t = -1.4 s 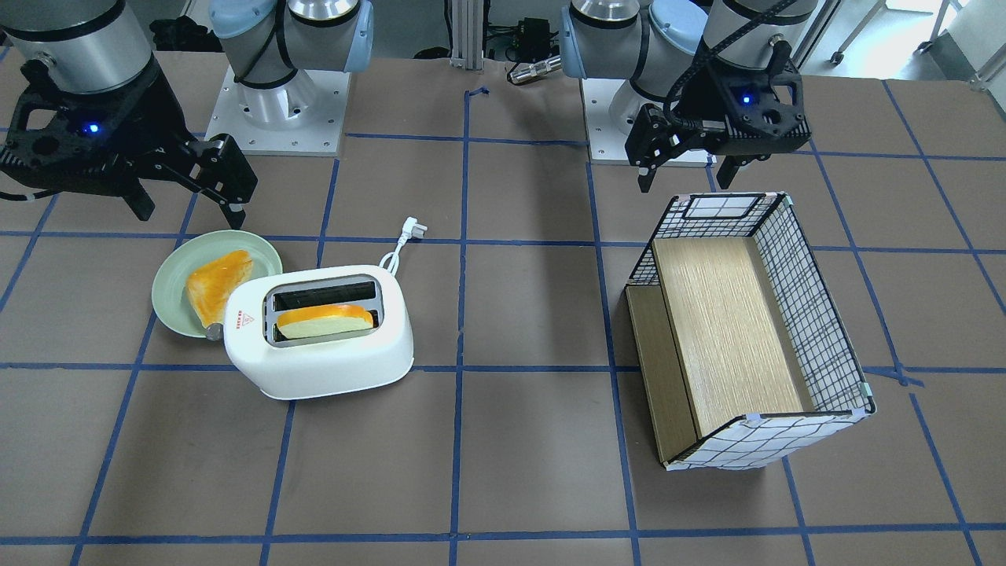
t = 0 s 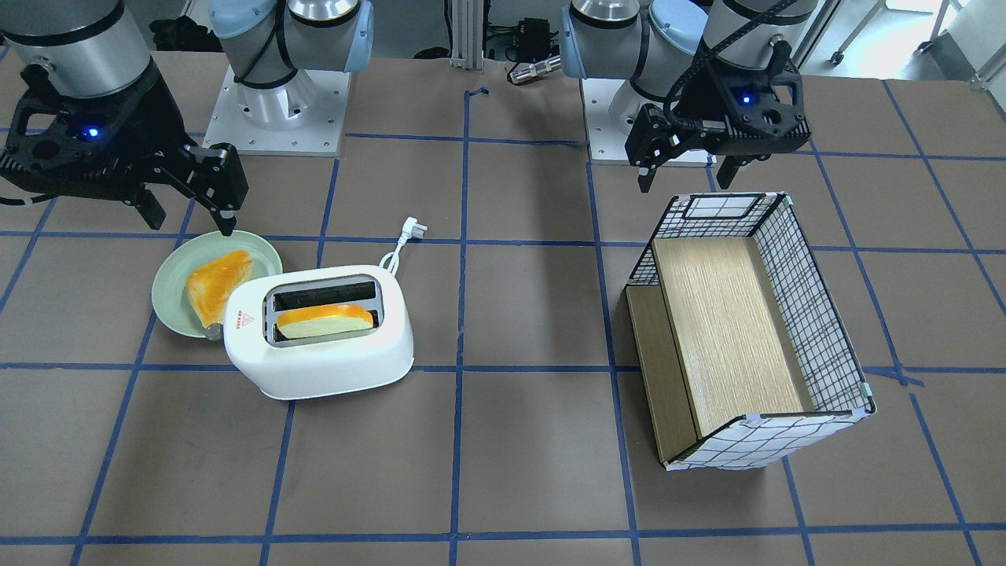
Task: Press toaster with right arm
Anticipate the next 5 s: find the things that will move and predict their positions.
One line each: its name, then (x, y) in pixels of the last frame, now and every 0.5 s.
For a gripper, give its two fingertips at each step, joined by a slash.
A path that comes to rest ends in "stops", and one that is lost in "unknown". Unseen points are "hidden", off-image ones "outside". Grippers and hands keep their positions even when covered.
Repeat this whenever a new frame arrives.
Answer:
robot's right gripper: (230, 227)/(155, 220) (194, 227)/(194, 227) (187, 230)/(187, 230) (145, 260)/(145, 260) (149, 308)/(149, 308) (185, 322)/(184, 322) (200, 336)/(200, 336) (210, 337)/(210, 337) (215, 337)/(215, 337) stops

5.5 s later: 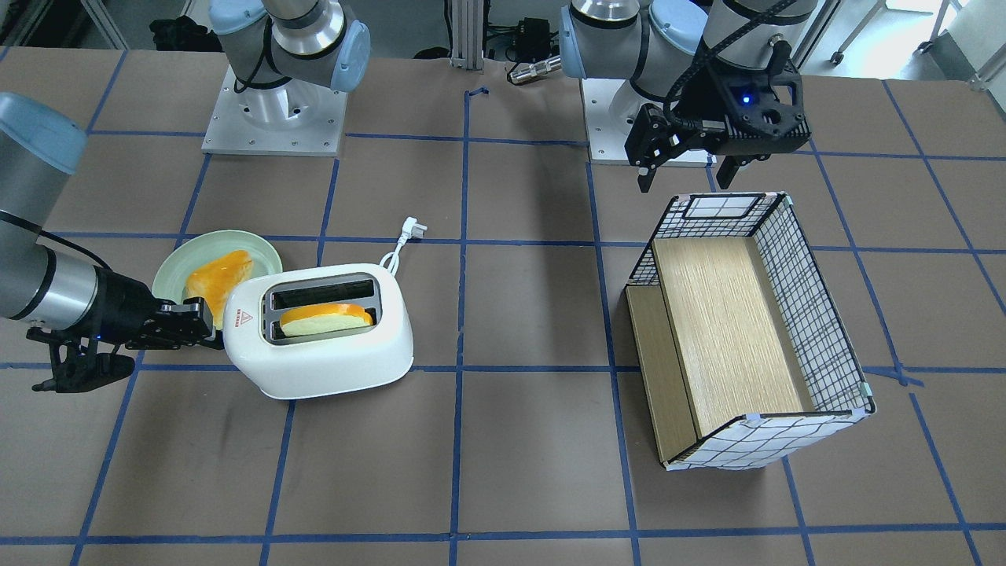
robot's right gripper: (224, 341)/(224, 342) (230, 344)/(230, 344) (234, 343)/(233, 343) (232, 345)/(232, 345) (220, 339)/(219, 339) (202, 322)/(202, 322) (160, 295)/(160, 295) (128, 253)/(128, 253) (192, 228)/(191, 228) (230, 228)/(229, 228) (221, 234)/(220, 234)

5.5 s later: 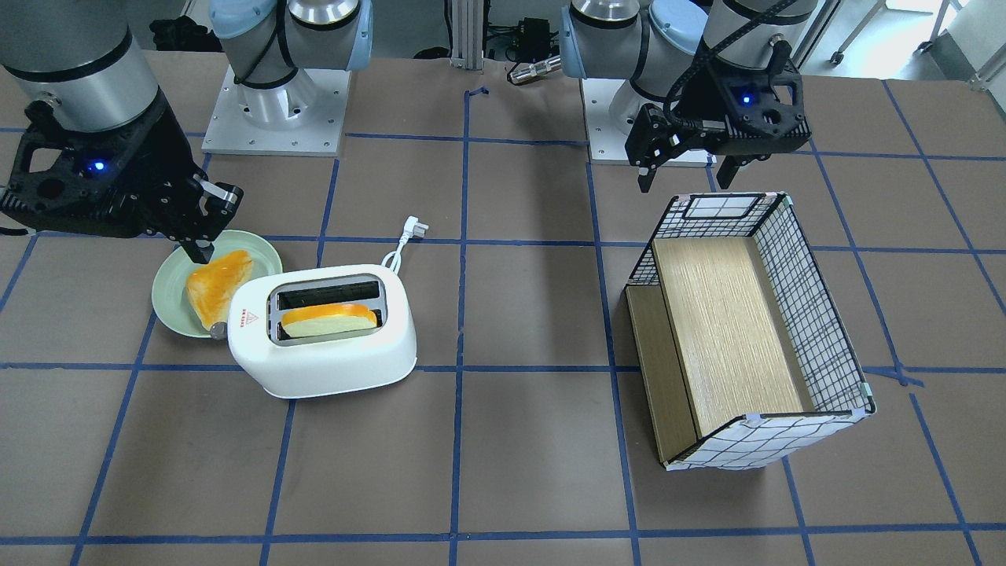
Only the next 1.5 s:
robot's right gripper: (204, 255)/(204, 255) (221, 258)/(220, 257) (229, 260)/(208, 259) (254, 255)/(171, 250)

